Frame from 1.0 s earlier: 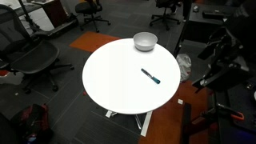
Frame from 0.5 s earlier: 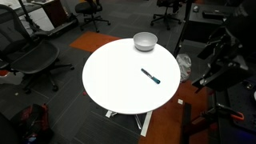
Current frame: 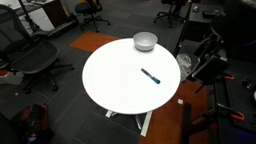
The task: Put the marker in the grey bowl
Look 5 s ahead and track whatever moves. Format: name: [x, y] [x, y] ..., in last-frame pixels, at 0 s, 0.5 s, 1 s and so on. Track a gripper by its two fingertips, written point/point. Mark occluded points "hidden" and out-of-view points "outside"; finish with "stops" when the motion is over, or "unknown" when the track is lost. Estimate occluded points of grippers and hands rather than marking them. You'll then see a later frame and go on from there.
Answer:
teal marker: [150, 76] [150, 76] [150, 76] [150, 76] [150, 76] [150, 76] [150, 76] [150, 76] [150, 76] [149, 78] [144, 73]
gripper: [195, 55]/[190, 78] [183, 53]/[174, 70] [176, 56]/[165, 69] [171, 60]/[159, 71] [167, 65]/[154, 74] [161, 65]/[149, 72] [155, 67]/[143, 73] [151, 69]/[139, 75] [148, 70]/[139, 75] [144, 71]/[141, 72] [140, 66]/[137, 67]

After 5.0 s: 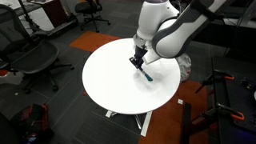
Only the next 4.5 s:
teal marker: [144, 73] [139, 55] [136, 42] [139, 35] [142, 30] [144, 35] [145, 43] stops
gripper: [140, 66]/[137, 67] [135, 48]/[132, 49] [134, 35]/[131, 35] [136, 27]/[134, 27] [141, 24]/[138, 25] [143, 28]/[141, 29] [145, 31]/[138, 32] [145, 25]/[133, 27] [143, 19]/[130, 20] [152, 14]/[138, 17]

